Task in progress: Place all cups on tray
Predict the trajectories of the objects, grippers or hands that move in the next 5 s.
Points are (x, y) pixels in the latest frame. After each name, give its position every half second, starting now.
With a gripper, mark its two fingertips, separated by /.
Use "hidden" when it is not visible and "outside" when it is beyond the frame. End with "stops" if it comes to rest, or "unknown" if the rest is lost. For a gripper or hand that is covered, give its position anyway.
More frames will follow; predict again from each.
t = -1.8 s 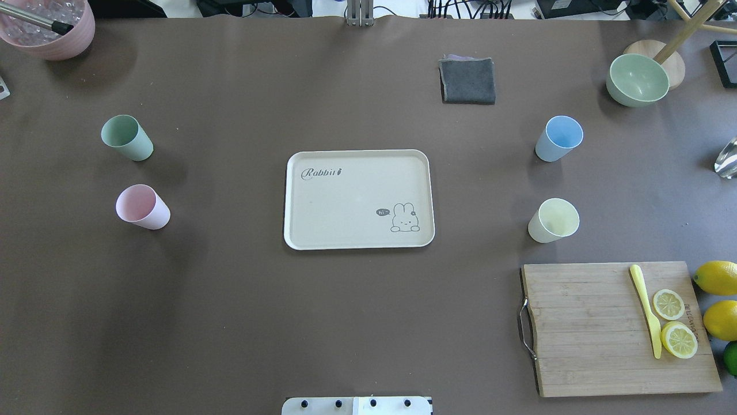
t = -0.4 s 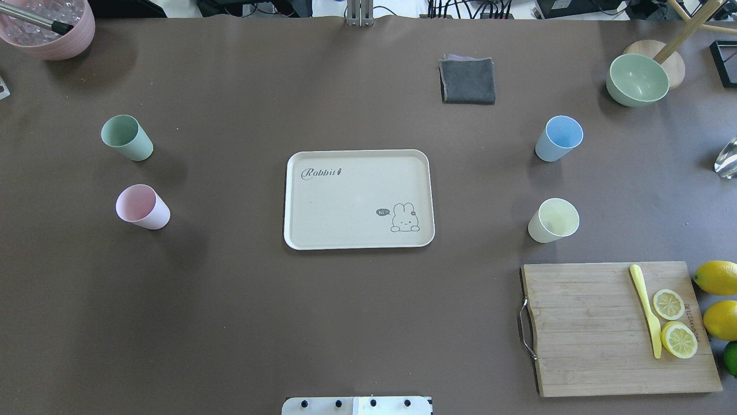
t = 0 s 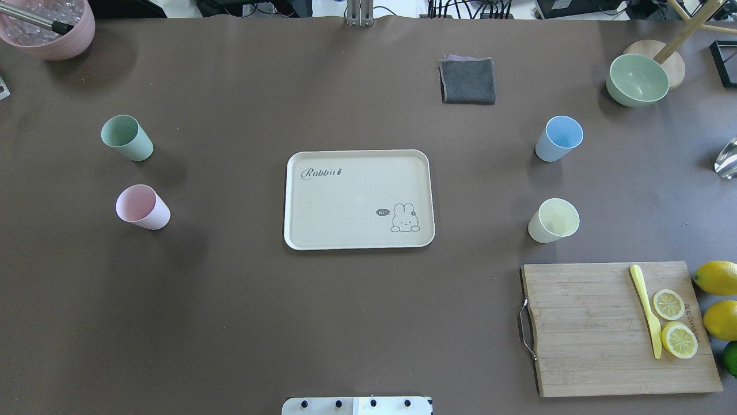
green cup: (128, 137) (128, 137) (128, 137) (128, 137) (130, 137) (165, 128) (228, 131) (294, 152) (319, 172) stops
robot's left gripper: outside outside (30, 96)/(69, 105) (75, 119)/(109, 128) (103, 132)/(109, 134) (132, 118)/(134, 119) (220, 127)/(221, 126) (277, 151)/(278, 151) (300, 169)/(301, 169) (273, 143)/(300, 143) (240, 134)/(285, 135)
robot's right gripper: outside (687, 101)/(735, 103) (630, 108)/(677, 108) (626, 112)/(672, 112) (626, 114)/(672, 114) (626, 116)/(672, 116) (625, 119)/(670, 119) (615, 122)/(659, 122) (609, 126)/(653, 126) (594, 125)/(634, 126) (578, 129)/(614, 130)

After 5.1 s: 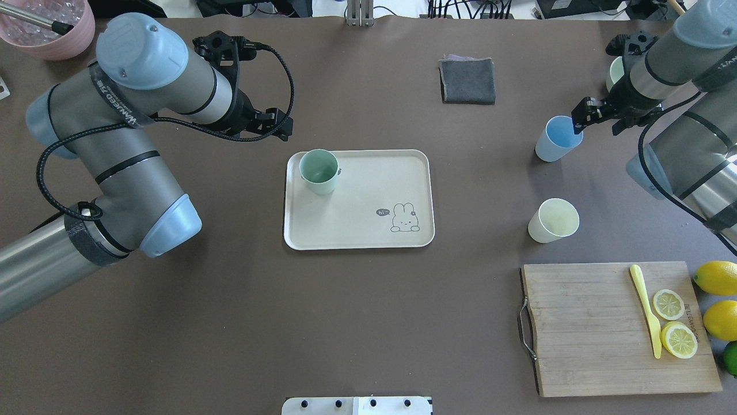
blue cup: (558, 138) (558, 138) (544, 130) (481, 127) (446, 138) (428, 154) (409, 170) (403, 175) stops
pink cup: hidden hidden (143, 206) (143, 206) (143, 206) (143, 206) (143, 206) (156, 201) (176, 194) (210, 190) (267, 201)
robot's left gripper: (240, 133)/(284, 135) (238, 131)/(282, 133) (205, 119)/(249, 123) (127, 137)/(170, 145) (98, 157)/(139, 169) (94, 163)/(135, 176) (97, 177)/(136, 189) (107, 196)/(140, 208) (135, 202)/(137, 203) (192, 188)/(194, 189) (267, 209)/(269, 210)
robot's right gripper: (576, 131)/(612, 132) (572, 140)/(580, 141) (548, 125)/(550, 126) (496, 120)/(498, 121) (433, 162)/(435, 163) (415, 174)/(418, 175) (398, 150)/(428, 162) (434, 115)/(481, 131) (499, 122)/(547, 131) (548, 151)/(594, 157) (580, 165)/(626, 170)

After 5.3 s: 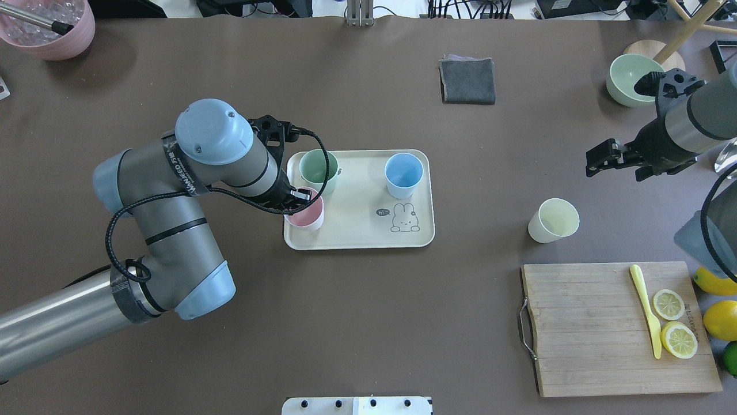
pale yellow cup: (554, 220) (554, 220) (554, 220) (554, 220) (508, 207) (457, 201) (419, 208) (407, 212) stops
robot's left gripper: (288, 209)/(290, 209) (276, 190)/(308, 194) (253, 161)/(297, 165) (250, 157)/(294, 161) (220, 134)/(265, 141) (148, 108)/(189, 122) (123, 102)/(164, 117) (107, 102)/(148, 116) (51, 95)/(94, 110) outside outside
robot's right gripper: (588, 172)/(635, 176) (578, 186)/(624, 190) (558, 213)/(603, 214) (555, 223)/(583, 225) (523, 209)/(524, 209) (460, 207)/(461, 207) (432, 214)/(434, 215) (409, 200)/(430, 207) (433, 154)/(477, 170) (535, 121)/(583, 128) (674, 96)/(727, 92)

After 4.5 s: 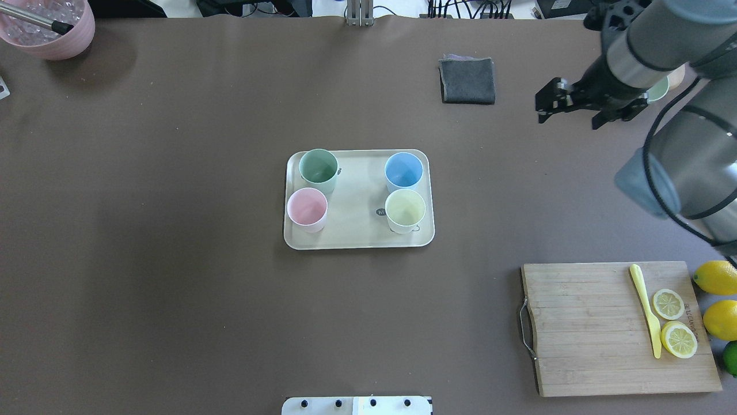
robot's right gripper: (541, 120)/(590, 125) (681, 96)/(735, 92) outside outside outside stops

